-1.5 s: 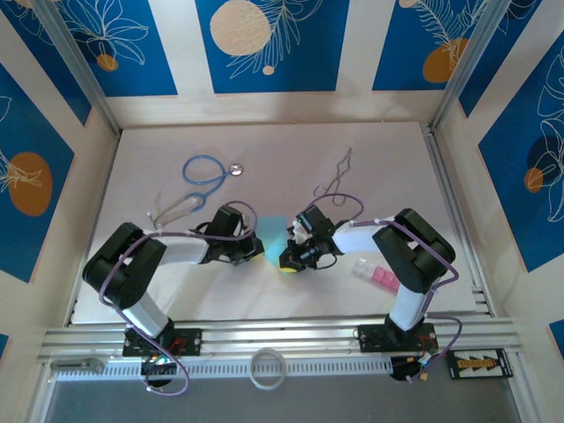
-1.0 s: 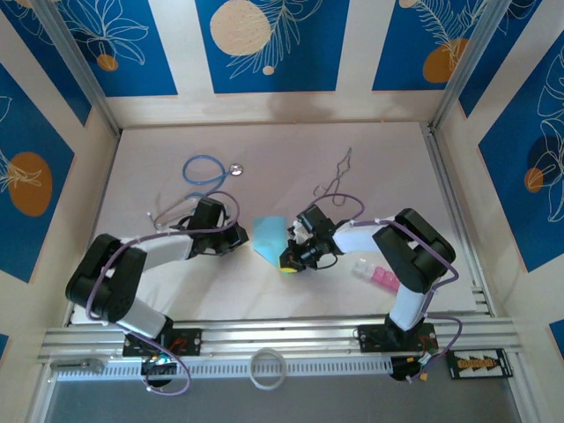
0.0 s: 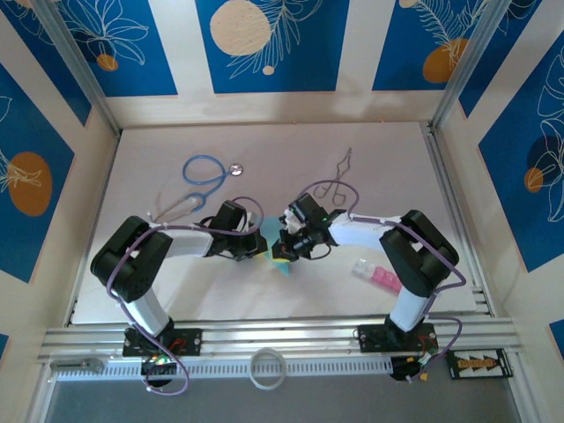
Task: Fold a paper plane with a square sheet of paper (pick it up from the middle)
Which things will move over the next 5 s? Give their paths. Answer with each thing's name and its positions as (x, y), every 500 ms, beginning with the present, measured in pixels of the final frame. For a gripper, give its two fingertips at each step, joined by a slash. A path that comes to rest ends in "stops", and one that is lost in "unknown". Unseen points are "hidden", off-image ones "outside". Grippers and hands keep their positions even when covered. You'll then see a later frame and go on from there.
robot's left gripper: (266, 250)/(266, 250) (266, 250)/(266, 250) (267, 250)/(267, 250) (268, 249)/(268, 249) (272, 248)/(274, 247) (275, 256)/(276, 256) (260, 244)/(262, 244) (251, 238)/(254, 237) stops
robot's right gripper: (274, 258)/(274, 258) (278, 266)/(278, 266) (291, 278)/(291, 278) (280, 265)/(281, 265) (282, 267)/(283, 268) (282, 268)/(282, 268) (282, 268)/(282, 268) (280, 267)/(284, 268) (292, 249)/(300, 251) (287, 248)/(292, 249) (285, 250)/(290, 251)

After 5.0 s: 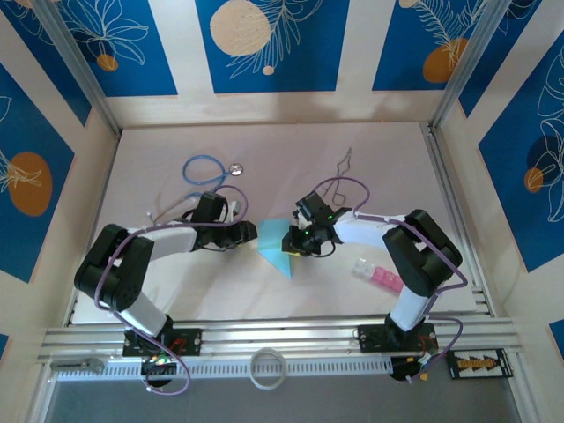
light blue folded paper: (276, 243) (277, 242) (279, 241) (279, 241) (279, 242) (280, 241) (281, 241) (272, 238) (263, 236) (258, 234) (258, 234)
robot's left gripper: (250, 239)/(257, 235) (250, 239)/(257, 235) (254, 236)/(261, 231) (257, 238)/(263, 232) (261, 236)/(266, 231) (265, 231)/(267, 228) (266, 230)/(266, 230) (257, 226)/(257, 226) (256, 226)/(256, 226) (251, 227)/(251, 227) (251, 227)/(251, 227)
robot's right gripper: (285, 250)/(289, 251) (284, 249)/(284, 249) (285, 245)/(286, 245) (282, 244)/(283, 244) (282, 243)/(282, 243) (282, 244)/(282, 244) (283, 244)/(284, 244) (294, 240)/(301, 241) (274, 257)/(282, 250) (270, 257)/(277, 249) (271, 256)/(277, 250)

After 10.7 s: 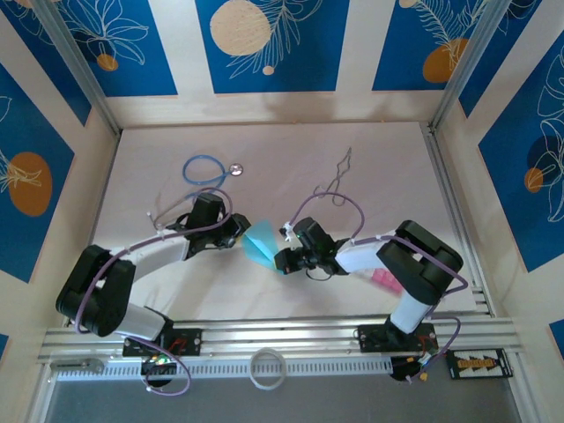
robot's left gripper: (242, 233)/(248, 226) (247, 235)/(250, 231) (253, 241)/(253, 241) (253, 244)/(253, 244) (251, 247)/(251, 246) (255, 248)/(255, 248) (256, 254)/(256, 253) (255, 255)/(255, 255) (253, 256)/(253, 256) stops

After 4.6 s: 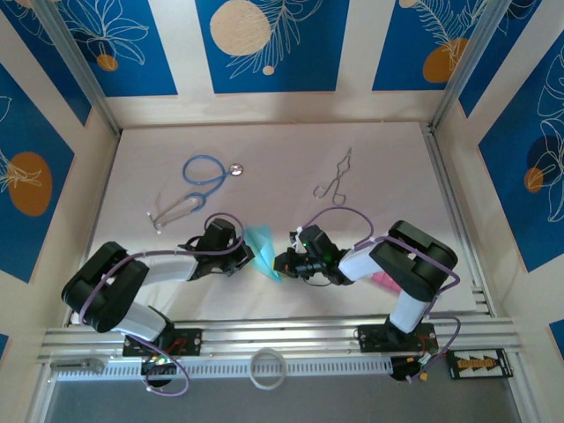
robot's left gripper: (252, 257)/(252, 257) (251, 255)/(251, 254) (262, 248)/(262, 247) (265, 248)/(265, 248) stops

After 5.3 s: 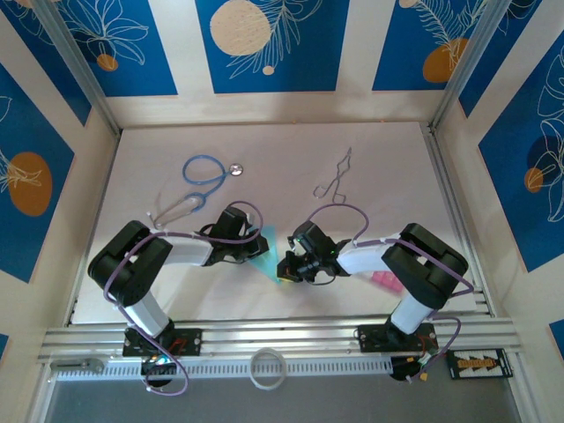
robot's right gripper: (278, 275)/(279, 276) (278, 275)/(279, 276) (279, 277)/(281, 278) (281, 279)/(281, 279) (282, 280)/(283, 281) (283, 282)/(285, 282) (285, 282)/(287, 283) (276, 272)/(276, 273) (277, 280)/(277, 280) (285, 289)/(285, 290) (270, 262)/(271, 262)

